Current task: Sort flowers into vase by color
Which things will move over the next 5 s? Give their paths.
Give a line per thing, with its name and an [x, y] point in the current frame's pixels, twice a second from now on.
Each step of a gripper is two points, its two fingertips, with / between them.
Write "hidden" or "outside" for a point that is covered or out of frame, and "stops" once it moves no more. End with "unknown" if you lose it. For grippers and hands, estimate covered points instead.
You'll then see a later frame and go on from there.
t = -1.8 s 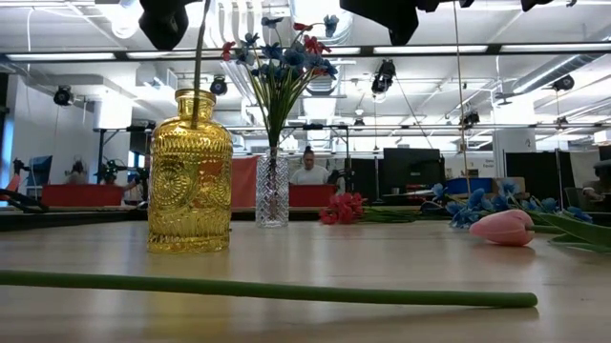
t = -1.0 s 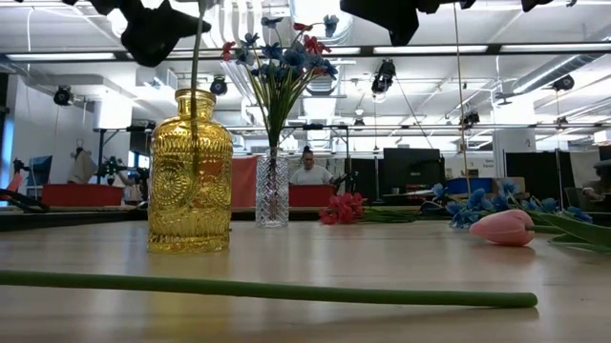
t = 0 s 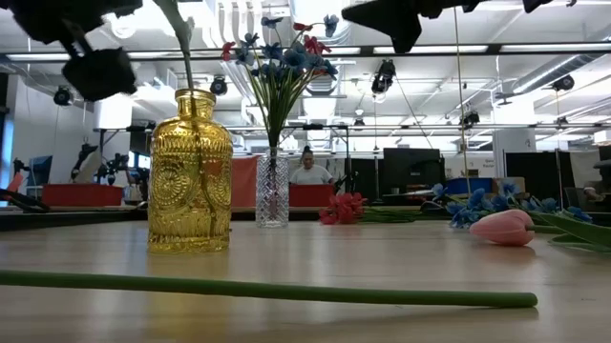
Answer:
robot's left gripper: [129, 88]/[93, 29] [107, 95]/[82, 46] [98, 113]/[79, 73] [83, 128]/[70, 95] [78, 133]/[66, 102] [79, 136]/[70, 107] [83, 138]/[74, 111] [86, 138]/[74, 113] [90, 137]/[80, 112] stops
robot's right gripper: outside/[343, 16] [381, 57]/[387, 76] [401, 76]/[409, 92] [417, 91]/[427, 104] [456, 106]/[462, 123] [579, 149]/[576, 168] outside outside outside [533, 158]/[533, 158] [608, 207]/[606, 209]

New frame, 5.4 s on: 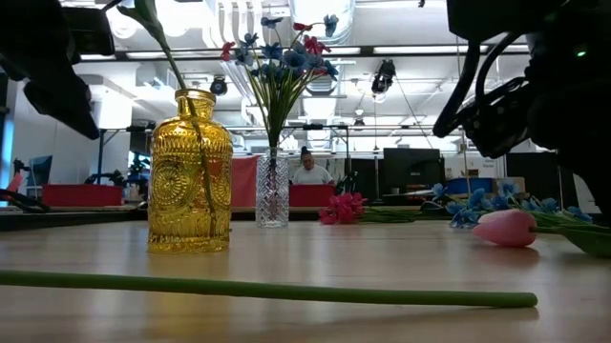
pink tulip: [559, 232] [544, 218] [476, 150] [347, 95] [296, 67] [245, 40] [214, 27] [213, 35] [212, 42] [213, 46] [211, 53]
robot's left gripper: [95, 135]/[84, 113] [102, 133]/[94, 113] [106, 134]/[99, 115] [106, 134]/[100, 114] [107, 133]/[102, 114] [109, 133]/[105, 113] [109, 133]/[104, 114] [109, 133]/[104, 114] [109, 133]/[104, 114] [109, 136]/[104, 118] [109, 138]/[104, 122]
robot's right gripper: outside outside [467, 123]/[467, 124] outside outside outside outside outside outside outside outside

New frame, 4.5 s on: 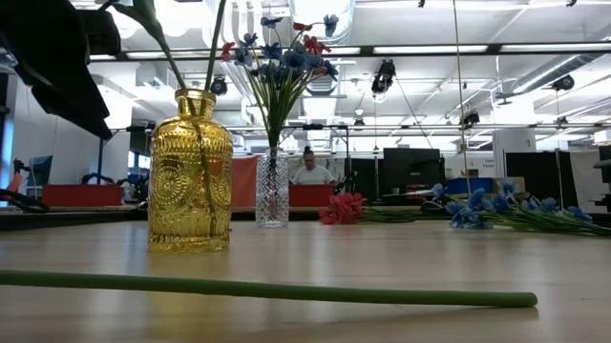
pink tulip: [213, 46] [211, 53] [215, 65] [219, 72] stops
blue flower bunch: [523, 213] [523, 213] [523, 213] [523, 213] [523, 213] [523, 213] [523, 213] [523, 213] [527, 214] [514, 193] [437, 94]
robot's left gripper: [109, 136]/[104, 118] [109, 138]/[104, 122] [109, 138]/[105, 122] [109, 138]/[105, 122] [109, 138]/[105, 122] [109, 138]/[104, 122] [110, 138]/[104, 122] [114, 135]/[109, 120] [121, 130]/[116, 112] [129, 124]/[122, 106] [158, 114]/[141, 109]
robot's right gripper: outside outside outside outside outside outside [508, 99]/[531, 94] [540, 192]/[578, 188] [553, 230]/[581, 228] [558, 210]/[560, 209] [444, 97]/[445, 97]

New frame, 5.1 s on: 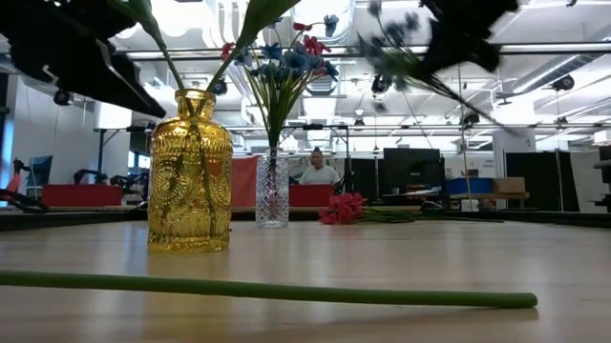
blue flower bunch: [418, 71] [384, 63] [356, 57] [353, 59] [351, 61] [351, 59] [349, 55] [343, 52] [337, 48] [332, 46] [327, 47]
robot's left gripper: [163, 113]/[148, 111] [202, 99]/[201, 95] [218, 102]/[217, 97] [223, 129]/[222, 122] [237, 143]/[241, 136] [245, 150]/[250, 146] [252, 153]/[258, 150] [260, 164]/[268, 163] [263, 170]/[273, 167] [263, 175]/[273, 173] [272, 180]/[283, 178]
robot's right gripper: [415, 78]/[416, 79] [359, 56]/[360, 57] [350, 59]/[351, 60] [347, 67]/[347, 67] [347, 66]/[347, 67] [346, 66]/[346, 67] [348, 47]/[348, 48] [333, 62]/[333, 63] [331, 61]/[331, 62] [322, 49]/[323, 50] [320, 52]/[321, 52]

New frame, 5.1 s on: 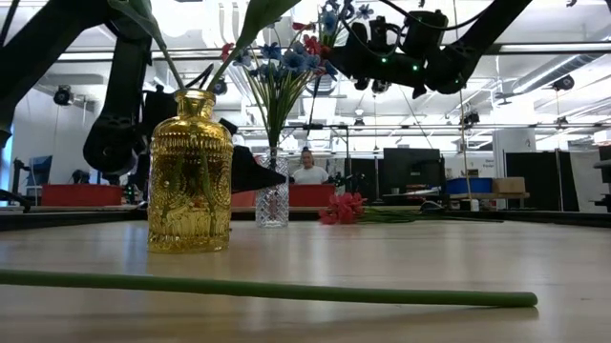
blue flower bunch: [327, 48] [320, 47] [305, 46] [299, 58] [294, 69] [289, 78] [286, 85] [283, 92] [285, 95] [284, 105] [283, 106]
robot's right gripper: [319, 51]/[320, 52] [315, 46]/[315, 47] [304, 32]/[304, 33] [296, 49]/[296, 50] [296, 51]/[296, 52] [290, 69]/[290, 70] [286, 82]/[287, 87] [289, 84]/[291, 90] [288, 97]/[288, 97] [287, 114]/[287, 114] [288, 119]/[289, 119]

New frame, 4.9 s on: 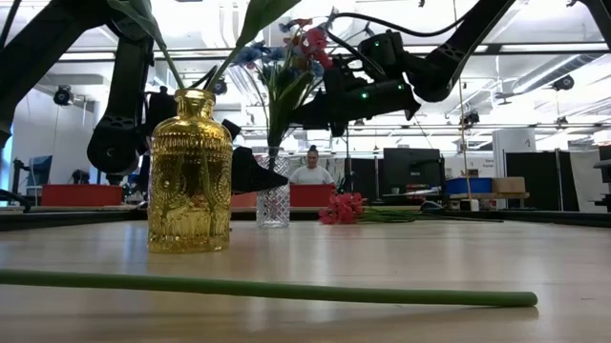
robot's left gripper: [278, 185]/[286, 184] [278, 185]/[285, 184] [277, 185]/[285, 184] [278, 185]/[285, 184] [277, 186]/[285, 184] [275, 189]/[285, 187] [256, 180]/[266, 176] [218, 179]/[229, 166] [186, 214]/[208, 203] [167, 213]/[194, 213] [170, 228]/[186, 230]
robot's right gripper: [288, 119]/[288, 119] [286, 105]/[289, 109] [284, 111]/[284, 111] [284, 121]/[285, 121] [295, 111]/[299, 116] [308, 109]/[313, 118] [313, 111]/[319, 120] [315, 114]/[321, 124] [318, 117]/[322, 127] [319, 111]/[320, 124] [320, 112]/[320, 125]

